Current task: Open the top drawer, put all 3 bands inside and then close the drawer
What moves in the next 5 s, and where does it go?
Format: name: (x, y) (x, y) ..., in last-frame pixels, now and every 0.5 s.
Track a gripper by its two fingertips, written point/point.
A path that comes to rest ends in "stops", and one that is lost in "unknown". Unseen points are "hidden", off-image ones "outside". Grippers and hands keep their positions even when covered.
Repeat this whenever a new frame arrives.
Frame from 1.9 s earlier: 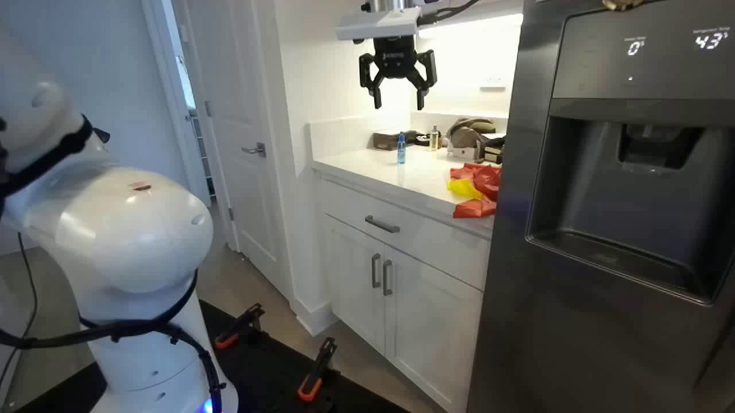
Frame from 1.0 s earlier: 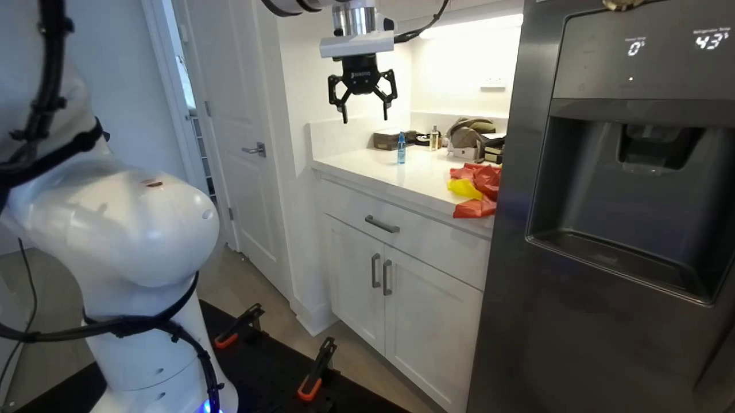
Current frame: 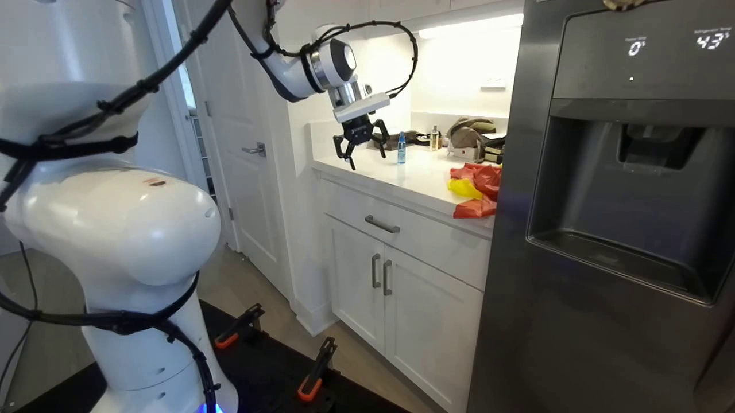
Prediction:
gripper: (382, 157)/(355, 168) (376, 180)/(351, 190) (375, 184)/(353, 197) (377, 187)/(357, 203) (373, 201)/(352, 217) (369, 214)/(348, 231) (370, 222)/(350, 240) (373, 220)/(356, 240) (374, 224)/(359, 244) (379, 222)/(365, 243) (382, 224)/(372, 239)

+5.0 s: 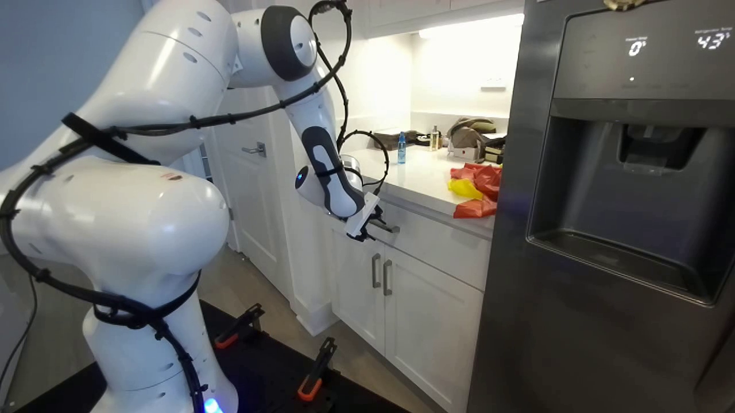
gripper: (382, 224)/(372, 239) (383, 226)/(380, 230) (383, 226)/(380, 230) (382, 226)/(379, 230) (360, 255)/(356, 258) (364, 239)/(355, 245) (371, 213)/(353, 227) (380, 219)/(363, 236) (383, 224)/(368, 241) (385, 230)/(372, 246) (386, 230)/(380, 236)

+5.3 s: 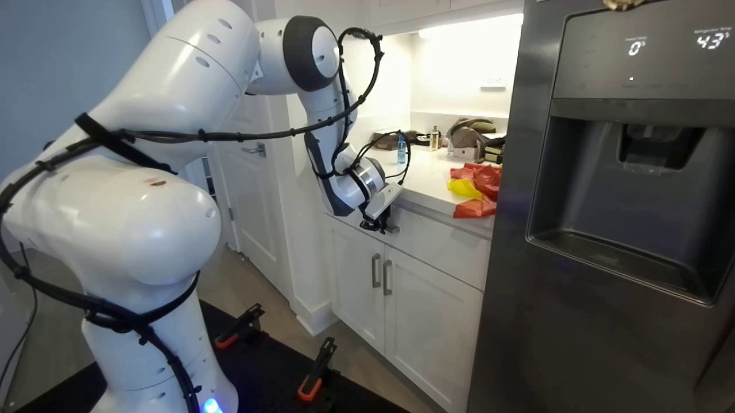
white drawer with metal handle: (402, 233) (401, 234) (400, 235) (395, 240) (387, 247) (377, 254) stops
gripper: (385, 230)/(382, 233) (383, 230)/(381, 233) (379, 232)/(377, 235) (369, 237)/(366, 240) (348, 246)/(345, 249) (321, 256)/(318, 259) (317, 263)/(312, 266) (321, 253)/(302, 263) (311, 228)/(279, 237) (335, 154)/(303, 164) (375, 115)/(344, 128)

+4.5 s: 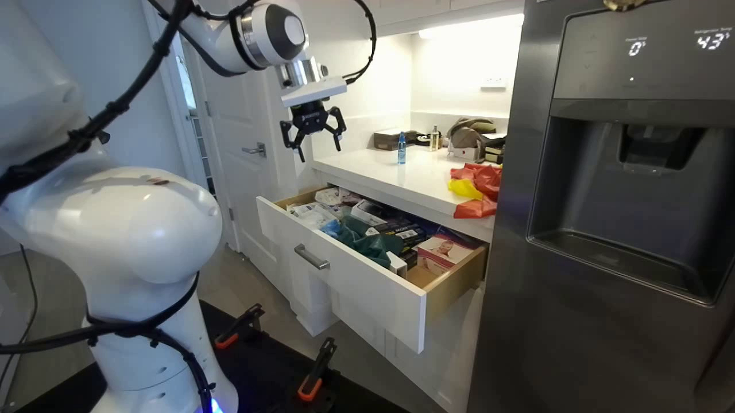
red resistance band: (480, 189) (480, 189) (480, 189) (480, 189) (480, 189) (480, 189) (480, 189) (480, 189) (479, 189) (474, 189) (465, 189)
gripper: (337, 149)/(305, 160) (377, 114)/(347, 128) (415, 114)/(388, 127) (454, 117)/(427, 130) (485, 129)/(456, 140) (491, 154)/(461, 162) (494, 170)/(464, 176) (490, 179)/(471, 183) (472, 183)/(471, 183) (448, 177)/(447, 177) (431, 169)/(431, 169)

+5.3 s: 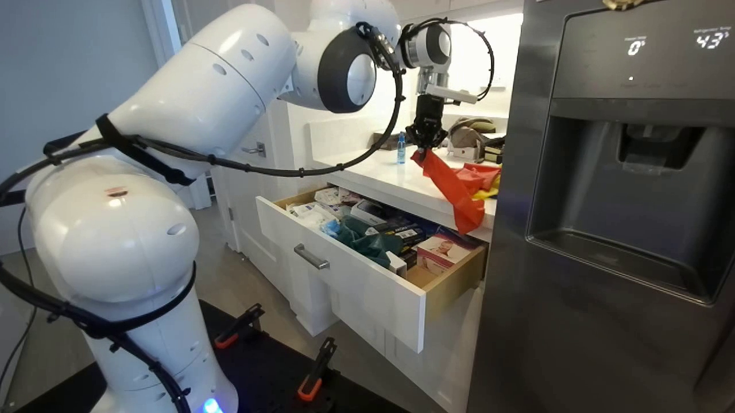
red resistance band: (461, 189) (428, 189) (402, 190) (380, 196) (374, 200) (378, 201) (389, 206) stops
gripper: (423, 163)/(423, 163) (395, 157)/(395, 157) (357, 157)/(356, 157) (316, 171)/(316, 171) (307, 181)/(307, 181) (317, 175)/(316, 176) (331, 171)/(318, 178) (368, 151)/(347, 162) (417, 137)/(394, 149) (443, 143)/(419, 153) (458, 147)/(432, 156)

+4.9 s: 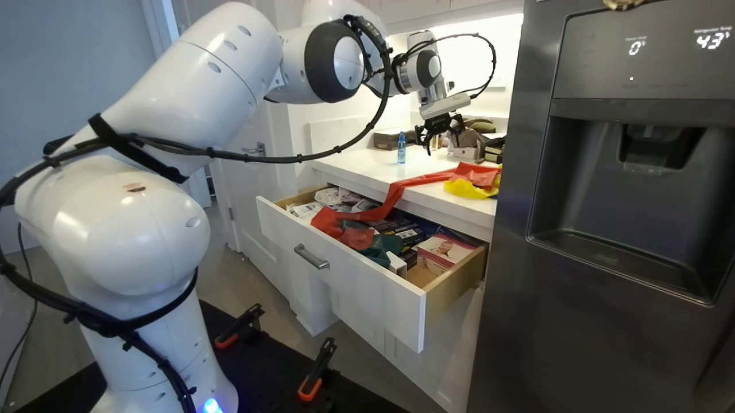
red resistance band: (390, 206) (390, 206) (390, 206) (390, 206) (389, 207) (387, 207) (386, 208) (383, 209) (372, 211) (363, 214) (362, 215)
yellow resistance band: (472, 188) (472, 188) (472, 188) (472, 188) (470, 186) (469, 183) (464, 181) (442, 183) (413, 187) (392, 194) (385, 201)
gripper: (455, 146)/(430, 155) (475, 159)/(447, 166) (488, 174)/(459, 180) (486, 190)/(459, 194) (471, 190)/(461, 191) (456, 175)/(456, 175) (451, 169)/(450, 169) (428, 171)/(427, 171) (384, 174)/(384, 174) (332, 180)/(331, 180) (319, 172)/(319, 172)

